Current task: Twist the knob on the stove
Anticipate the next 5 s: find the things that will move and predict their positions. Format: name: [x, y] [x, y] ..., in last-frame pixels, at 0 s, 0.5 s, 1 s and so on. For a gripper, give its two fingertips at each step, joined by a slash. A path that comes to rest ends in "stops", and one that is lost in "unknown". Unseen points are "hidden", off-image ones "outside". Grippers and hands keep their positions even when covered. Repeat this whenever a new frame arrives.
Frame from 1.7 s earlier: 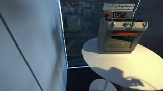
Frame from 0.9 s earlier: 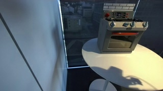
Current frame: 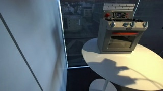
gripper: outside outside/[158, 21] outside/[156, 18] outside/[155, 19] outside/[155, 19] outside/[153, 19] outside/[151, 19] [160, 23]/[149, 19] [157, 23]/[146, 20] [154, 24]/[144, 20] [152, 24]/[142, 21]

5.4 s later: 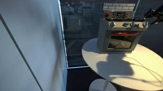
gripper: [150, 25]/[142, 22] [149, 24]/[143, 22] [149, 24]/[143, 22] [150, 25]/[142, 22] [148, 25]/[143, 22] [148, 25]/[143, 23] [149, 24]/[143, 22] [148, 25]/[143, 23] [147, 24]/[145, 23] stops

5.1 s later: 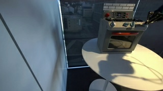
gripper: [147, 24]/[145, 23] [147, 24]/[146, 24] [147, 24]/[146, 24] [148, 24]/[146, 24] [148, 24]/[146, 24] [148, 24]/[146, 24] [151, 24]/[147, 24] outside/[154, 24] outside/[161, 26] outside outside

